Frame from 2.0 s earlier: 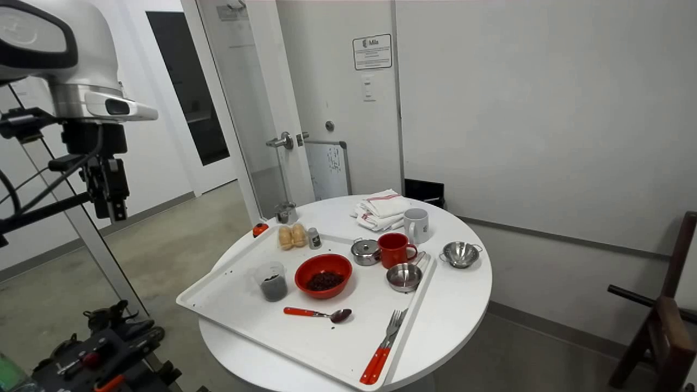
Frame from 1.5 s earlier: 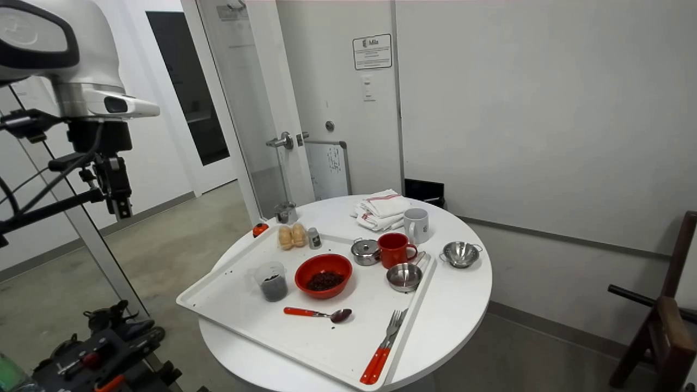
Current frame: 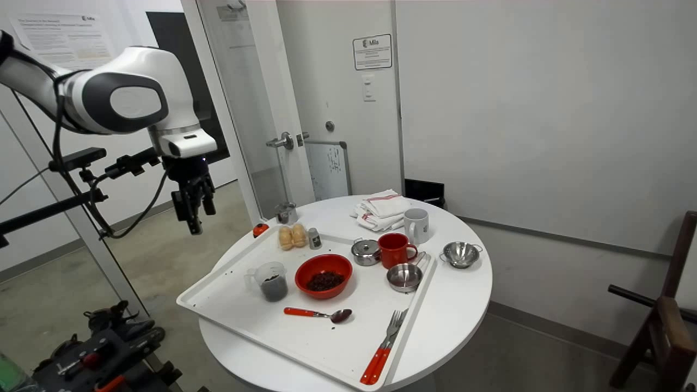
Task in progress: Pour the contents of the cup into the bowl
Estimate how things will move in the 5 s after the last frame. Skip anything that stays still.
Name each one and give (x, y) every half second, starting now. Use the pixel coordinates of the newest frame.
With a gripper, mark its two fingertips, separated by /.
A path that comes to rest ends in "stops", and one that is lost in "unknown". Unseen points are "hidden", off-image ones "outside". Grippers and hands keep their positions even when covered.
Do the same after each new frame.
clear plastic measuring cup: (270, 281) (270, 281) (270, 281) (270, 281) (270, 281) (270, 281) (270, 281) (270, 281) (270, 281) (274, 272) (277, 252)
gripper: (201, 232)/(213, 214) (215, 243)/(231, 224) (225, 251)/(236, 234) (237, 251)/(245, 234) (240, 251)/(250, 234) (251, 257)/(261, 242) (243, 279)/(255, 265) (240, 294)/(250, 282) (244, 293)/(247, 289) (248, 285)/(251, 281) (251, 263)/(253, 259)

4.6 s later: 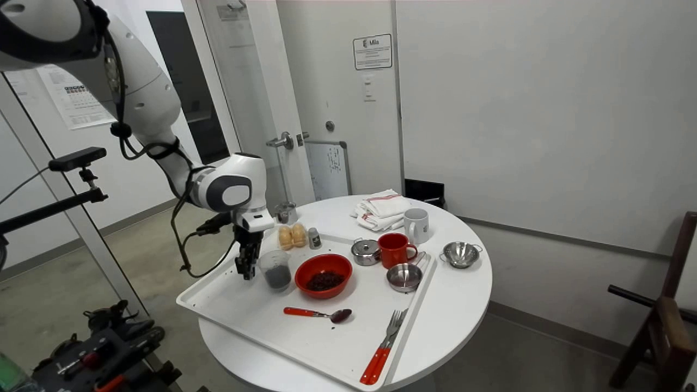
clear plastic measuring cup: (274, 270) (277, 248) (288, 243) (288, 245) (284, 245) (290, 239) (291, 231) (280, 229) (276, 227) (279, 223) (278, 220)
gripper: (249, 281)/(252, 277) (252, 259)/(254, 256) (262, 250)/(265, 247) (261, 250)/(264, 247) (254, 252)/(256, 249) (263, 238)/(267, 235) (263, 223)/(267, 220) (252, 217)/(256, 215) (252, 211)/(255, 209) (259, 205)/(262, 203) (261, 199)/(263, 198)

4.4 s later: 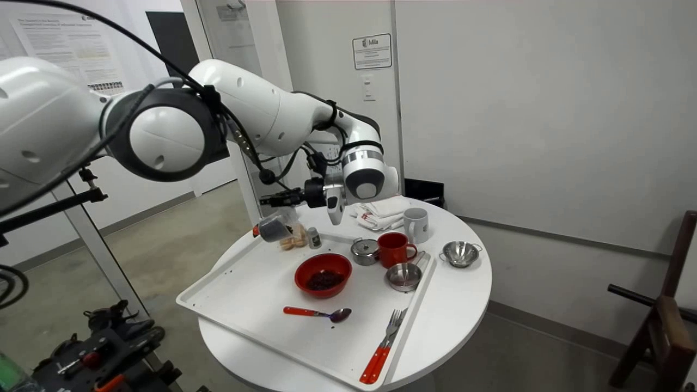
clear plastic measuring cup: (279, 223) (278, 221) (278, 219) (278, 217) (278, 217) (281, 220) (285, 223) (289, 226) (297, 225) (305, 222) (310, 220)
gripper: (258, 206)/(261, 204) (260, 200)/(263, 199) (263, 196)/(265, 194) (264, 193)/(266, 191) (264, 188)/(266, 186) (266, 186)/(268, 184) (267, 189)/(269, 188) (270, 203)/(273, 202) (284, 213)/(288, 212) stops

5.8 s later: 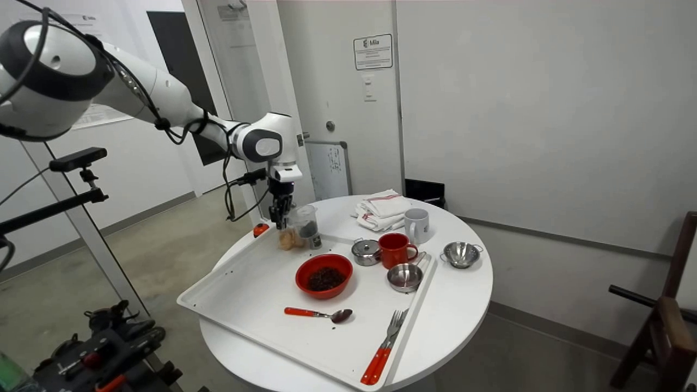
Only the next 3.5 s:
clear plastic measuring cup: (302, 223) (298, 231) (288, 245) (284, 256) stops
gripper: (280, 230)/(283, 228) (276, 239)/(278, 237) (263, 257)/(265, 254) (261, 266)/(263, 263) (259, 266)/(264, 261) (260, 263)/(267, 253) (264, 246)/(265, 235) (266, 235)/(262, 224)

